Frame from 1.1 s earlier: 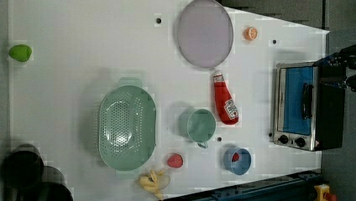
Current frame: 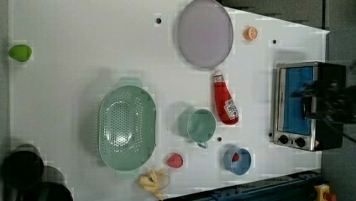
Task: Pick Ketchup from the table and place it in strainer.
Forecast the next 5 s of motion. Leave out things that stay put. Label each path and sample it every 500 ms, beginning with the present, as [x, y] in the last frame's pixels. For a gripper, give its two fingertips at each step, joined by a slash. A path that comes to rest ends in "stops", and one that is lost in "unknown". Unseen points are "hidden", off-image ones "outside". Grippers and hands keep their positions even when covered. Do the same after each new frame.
red ketchup bottle: [225, 101] [225, 101] [225, 101] [226, 102] [226, 102] [243, 96] [269, 99] [246, 101] [223, 102] [185, 113] [150, 121]
black robot gripper: [291, 95]/[307, 116] [266, 97]/[285, 106] [243, 100]/[264, 100] [229, 108]/[248, 107] [216, 115]/[233, 114] [231, 110]/[250, 110] [256, 115]/[276, 116] [231, 119]/[253, 120] [207, 122]/[231, 125] [167, 132]/[191, 135] [134, 139]/[156, 141]

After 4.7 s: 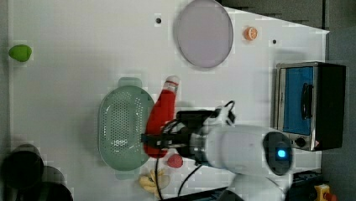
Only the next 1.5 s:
red ketchup bottle: [161, 120] [142, 122] [127, 125] [123, 128]
black robot gripper: [143, 138]/[166, 141] [126, 139]/[148, 141] [125, 133]/[147, 135] [137, 123]/[160, 127]

